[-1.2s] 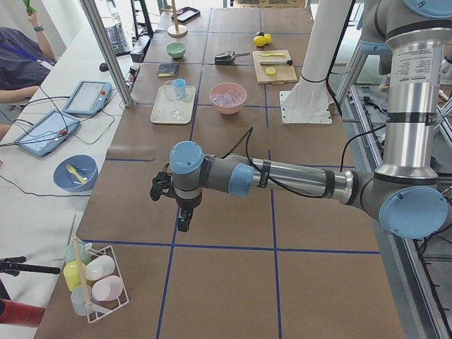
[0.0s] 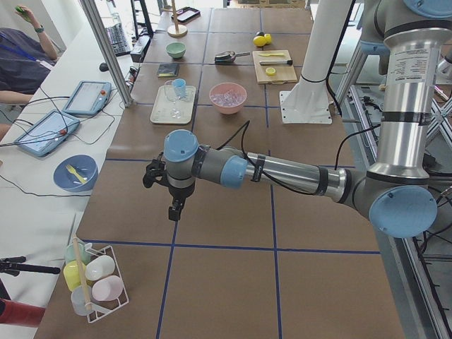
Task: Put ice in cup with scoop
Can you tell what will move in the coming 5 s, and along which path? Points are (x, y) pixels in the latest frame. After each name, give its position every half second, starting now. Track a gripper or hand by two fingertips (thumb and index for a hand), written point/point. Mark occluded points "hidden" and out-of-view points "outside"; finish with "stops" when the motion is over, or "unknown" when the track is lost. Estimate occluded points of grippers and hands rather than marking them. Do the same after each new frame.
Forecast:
person's raised hand: (20, 13)/(18, 7) (21, 12)/(20, 6) (23, 12)/(22, 6) (25, 11)/(24, 5) (22, 12)/(21, 6) (20, 13)/(17, 7) (18, 15)/(15, 9) (21, 14)/(20, 7) (24, 11)/(24, 4) (29, 8)/(28, 2) (28, 8)/(28, 2)
robot's left gripper: (176, 218)/(185, 195) (157, 200)/(172, 181) (164, 170)/(182, 158) (194, 129)/(211, 121) (215, 112)/(230, 107) (218, 114)/(235, 114) stops
robot's right gripper: (227, 7)/(226, 0) (224, 7)/(222, 1) (221, 14)/(218, 9) (218, 21)/(215, 16) (217, 26)/(215, 20) (217, 25)/(215, 20) (219, 28)/(217, 22) (222, 33)/(221, 27) (235, 44)/(234, 38) (241, 55)/(240, 48) (242, 59)/(241, 53)

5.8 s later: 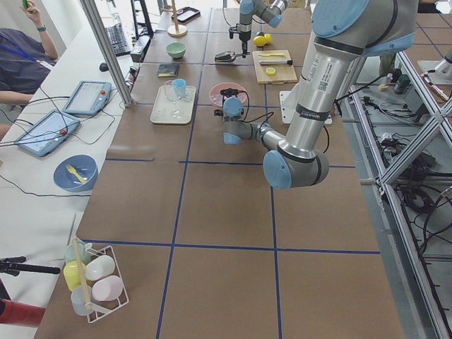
metal scoop: (229, 57) (225, 55) (221, 53) (222, 54) (226, 58) (230, 62) (231, 70) (231, 76) (231, 81) (229, 87) (228, 89)
robot's right gripper: (243, 58)/(243, 57) (242, 55)/(242, 53) (236, 52)/(234, 50) (233, 45)/(230, 44) (238, 41)/(234, 40) (240, 46)/(237, 45) (240, 54)/(237, 53) (242, 58)/(239, 57) (241, 63)/(237, 61) (238, 71)/(235, 69) (237, 76)/(233, 74)

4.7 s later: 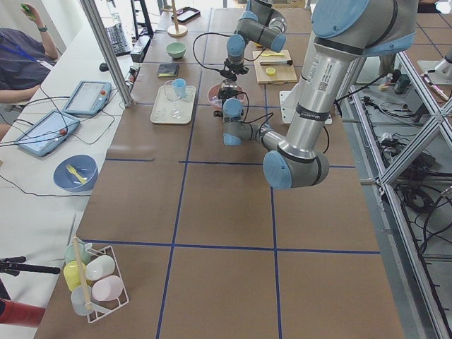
metal scoop: (228, 89) (229, 90) (229, 89) (229, 89) (229, 88) (228, 86) (222, 79) (211, 71) (195, 64) (188, 61) (185, 60)
robot's right gripper: (237, 74)/(234, 72) (237, 76)/(234, 75) (237, 79)/(234, 78) (236, 82)/(233, 81) (236, 83)/(233, 81) (236, 83)/(233, 81) (235, 77)/(231, 76) (225, 64)/(223, 63) (212, 57)/(209, 55) (200, 56)/(198, 54) (201, 49)/(199, 47)

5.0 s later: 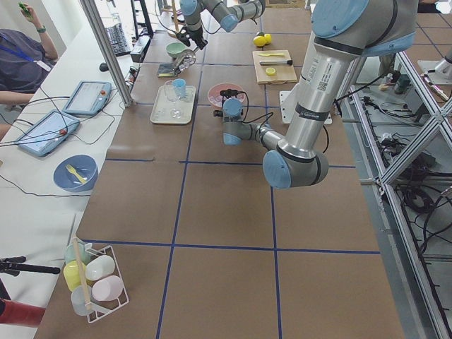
metal scoop: (185, 60) (186, 59) (188, 57) (189, 57) (189, 56) (192, 51) (198, 44) (203, 36) (211, 37) (220, 47) (224, 51)
robot's right gripper: (201, 49)/(198, 47) (203, 44)/(200, 42) (203, 42)/(200, 40) (203, 42)/(200, 40) (202, 42)/(200, 40) (201, 39)/(199, 37) (203, 37)/(201, 35) (218, 34)/(217, 32) (227, 38)/(228, 36) (235, 51)/(235, 49) (242, 58)/(242, 56)

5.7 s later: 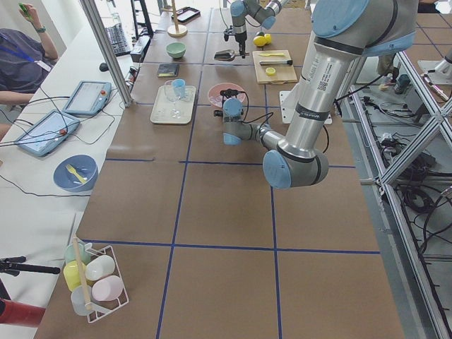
robot's left gripper: (218, 114)/(233, 113) (218, 114)/(233, 113) (218, 114)/(233, 113) (217, 114)/(233, 114) (207, 118)/(223, 117) (188, 131)/(205, 129) (162, 160)/(180, 154) (142, 202)/(158, 184) (162, 233)/(172, 209) (183, 246)/(189, 220) (189, 233)/(194, 208)
robot's right gripper: (243, 59)/(243, 57) (243, 61)/(243, 59) (243, 62)/(243, 59) (235, 58)/(236, 49) (226, 41)/(223, 32) (224, 20)/(220, 13) (232, 6)/outside stops

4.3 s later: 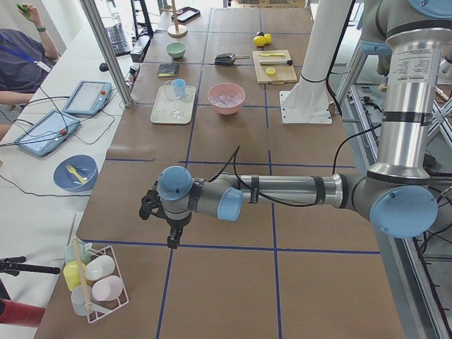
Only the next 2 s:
robot's left gripper: (175, 243)/(183, 218) (189, 239)/(194, 214) (187, 229)/(192, 204) stops

